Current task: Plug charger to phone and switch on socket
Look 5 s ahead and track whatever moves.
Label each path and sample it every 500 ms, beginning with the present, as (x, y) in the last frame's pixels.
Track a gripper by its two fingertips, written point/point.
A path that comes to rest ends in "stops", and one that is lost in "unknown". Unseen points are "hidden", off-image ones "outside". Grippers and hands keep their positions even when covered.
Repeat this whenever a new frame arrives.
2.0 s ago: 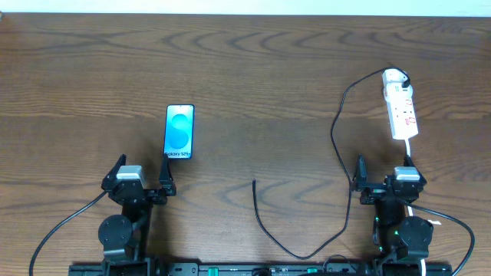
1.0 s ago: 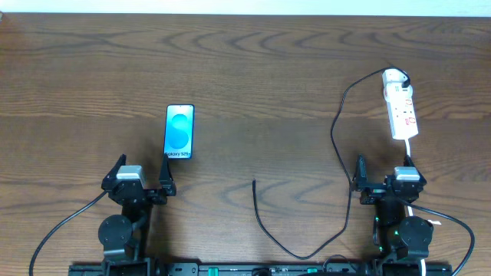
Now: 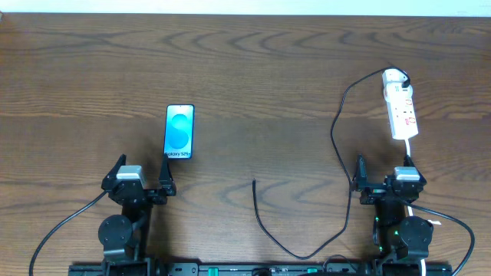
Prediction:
robot's left gripper: (126, 156)/(166, 156) (126, 156)/(166, 156) (126, 156)/(166, 156) (125, 154)/(165, 155) (123, 151)/(163, 152) (113, 125)/(157, 127) (111, 98)/(155, 100) (116, 89)/(157, 90) (126, 92)/(164, 93) (147, 110)/(182, 112) (152, 110)/(177, 112)

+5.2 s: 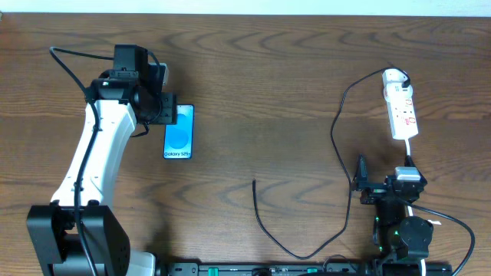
robot's left gripper: (153, 110)/(176, 112) (146, 115)/(183, 117) (153, 118)/(189, 121) (158, 117)/(194, 119) (161, 123)/(195, 125) (162, 122)/(196, 124) (161, 120)/(196, 122) (160, 120)/(195, 121) (162, 124)/(196, 125) stops

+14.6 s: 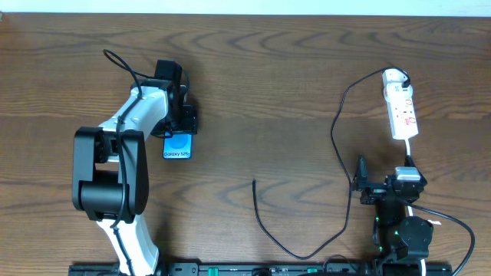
blue-screen smartphone: (178, 132) (178, 132) (178, 132) (178, 132) (177, 128) (181, 124) (211, 117) (230, 103) (236, 97) stops
robot's left gripper: (167, 130)/(191, 130) (167, 130)/(191, 130) (167, 129)/(191, 130) (167, 130)/(191, 130) (166, 128)/(191, 129) (168, 121)/(193, 122) (203, 120)/(223, 114) (225, 104)/(236, 90) (234, 104)/(239, 81) stops

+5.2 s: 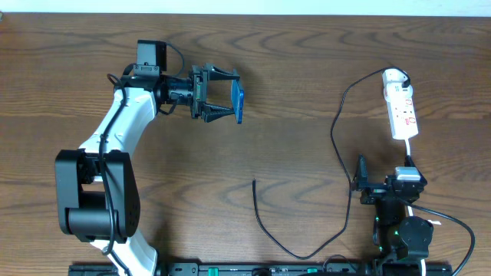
blue-screen smartphone: (238, 97) (238, 97) (238, 98) (238, 98) (238, 98) (238, 98) (238, 98) (238, 98) (237, 88) (235, 81) (231, 68)
robot's left gripper: (235, 106)/(238, 78) (235, 106)/(238, 78) (236, 107)/(238, 78) (236, 107)/(238, 78) (236, 107)/(238, 78) (236, 107)/(238, 78) (236, 107)/(238, 78) (236, 107)/(238, 78) (236, 96)/(238, 70) (231, 91)/(237, 70) (225, 73)/(232, 55)

